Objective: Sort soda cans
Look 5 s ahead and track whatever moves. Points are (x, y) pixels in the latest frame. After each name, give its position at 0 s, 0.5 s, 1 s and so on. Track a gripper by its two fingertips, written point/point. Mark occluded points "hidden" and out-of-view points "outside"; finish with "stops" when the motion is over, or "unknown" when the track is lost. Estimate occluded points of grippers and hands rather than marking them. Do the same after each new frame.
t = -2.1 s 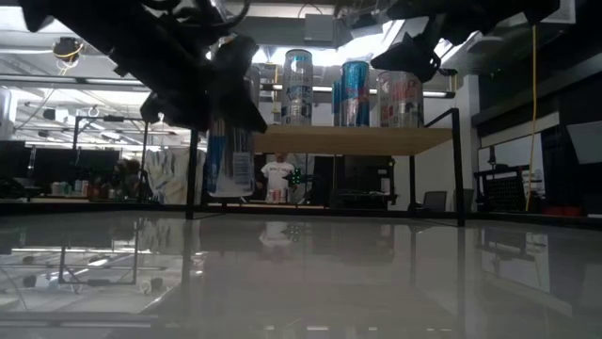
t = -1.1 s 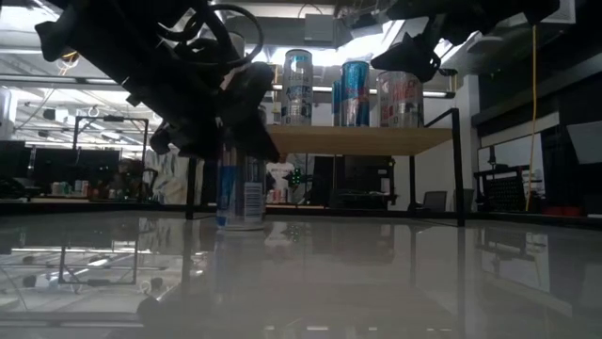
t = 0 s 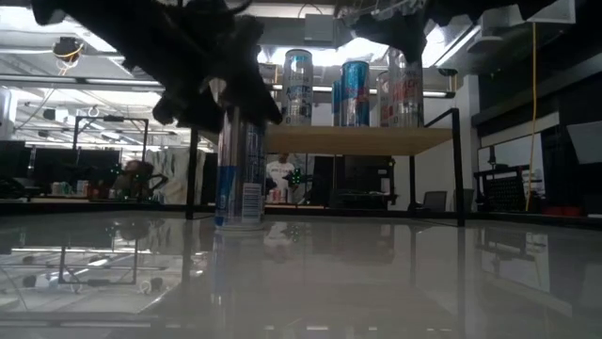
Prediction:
blue and silver Red Bull can: (242, 166) (242, 166) (242, 166) (242, 166) (242, 166) (241, 165) (242, 160) (263, 139) stops
robot's left gripper: (248, 135)/(280, 121) (247, 83)/(275, 60) (217, 6)/outside outside stops
robot's right gripper: outside/(356, 32) outside/(326, 24) outside/(281, 41) (239, 54)/(253, 84) (233, 96)/(250, 117) (230, 118)/(247, 135) (231, 115)/(238, 130) (278, 57)/(246, 92) (281, 67)/(239, 83) (282, 73)/(240, 88) (285, 74)/(239, 90)

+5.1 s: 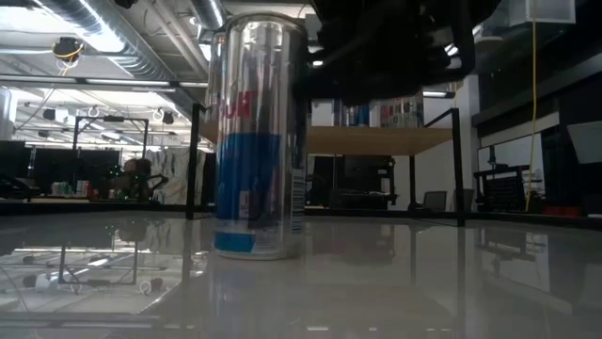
blue and silver Red Bull can: (262, 137) (259, 137) (259, 137) (249, 137) (239, 138) (234, 138) stops
robot's left gripper: outside (205, 2)/outside (199, 72)/(193, 20) (206, 144)/(219, 116) (193, 147)/(198, 109) (178, 146)/(176, 103) (177, 148)/(175, 105) (176, 148)/(175, 105) (177, 147)/(177, 105) stops
robot's right gripper: (293, 85)/(240, 101) (284, 88)/(233, 104) (287, 89)/(240, 116) (275, 112)/(241, 130) (275, 128)/(246, 140) (275, 145)/(256, 151) (312, 74)/(283, 104) outside/(274, 23) outside outside/(264, 3) outside/(241, 50)

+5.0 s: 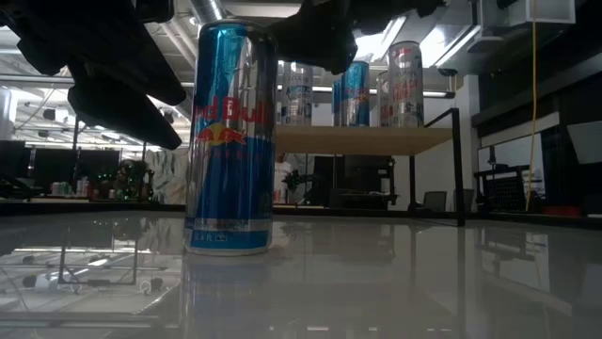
blue and silver Red Bull can: (231, 138) (231, 138) (231, 138) (242, 125) (293, 59) (343, 20) (340, 43) (340, 60) (337, 61) (334, 62) (325, 68)
robot's left gripper: (180, 146)/(181, 103) (181, 145)/(182, 103) (181, 145)/(183, 103) (181, 145)/(183, 103) (181, 145)/(183, 103) (185, 142)/(189, 102) (189, 138)/(197, 100) stops
robot's right gripper: outside/(241, 50) (219, 44)/(238, 90) (216, 52)/(237, 91) (211, 60)/(228, 88) outside/(268, 8) outside outside/(334, 18) (332, 27)/(337, 41) (334, 32)/(339, 46) (330, 24)/(335, 38) (316, 35)/(323, 48)

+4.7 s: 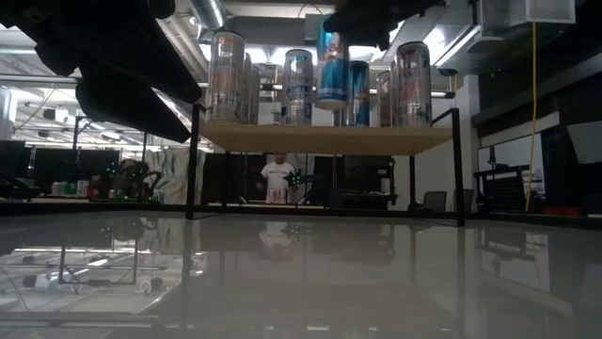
blue and silver Red Bull can: (332, 62) (326, 71) (322, 81) stops
robot's right gripper: (325, 27)/(331, 41) (317, 38)/(325, 50) (311, 54)/(319, 64) (311, 55)/(321, 65) (311, 57)/(322, 68) (309, 54)/(321, 65) (307, 24)/(319, 38) outside outside/(308, 10) (299, 30)/(308, 44) (309, 43)/(318, 54)

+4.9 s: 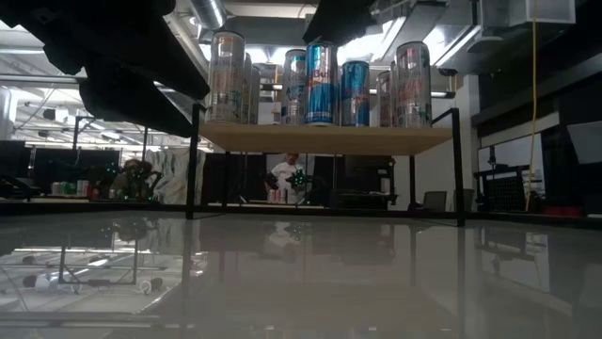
blue and silver Red Bull can: (321, 84) (320, 83) (319, 83) (318, 82) (339, 85) (347, 84) (354, 86) stops
robot's right gripper: (305, 39)/(314, 50) (313, 47)/(322, 57) (312, 57)/(321, 66) (312, 58)/(319, 66) (332, 61)/(337, 71) (342, 60)/(345, 69) (350, 64)/(354, 71) stops

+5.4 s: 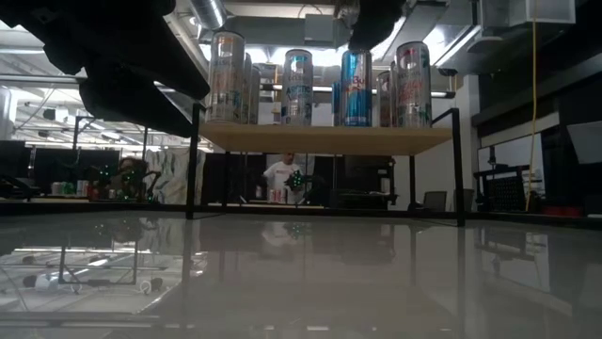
robot's right gripper: (350, 50)/(354, 59) (346, 29)/(349, 42) (353, 31)/(348, 42) (353, 32)/(344, 46) (352, 34)/(347, 46) (357, 42)/(347, 46) (355, 55)/(346, 59) (356, 66)/(345, 69) (361, 68)/(347, 69) stops

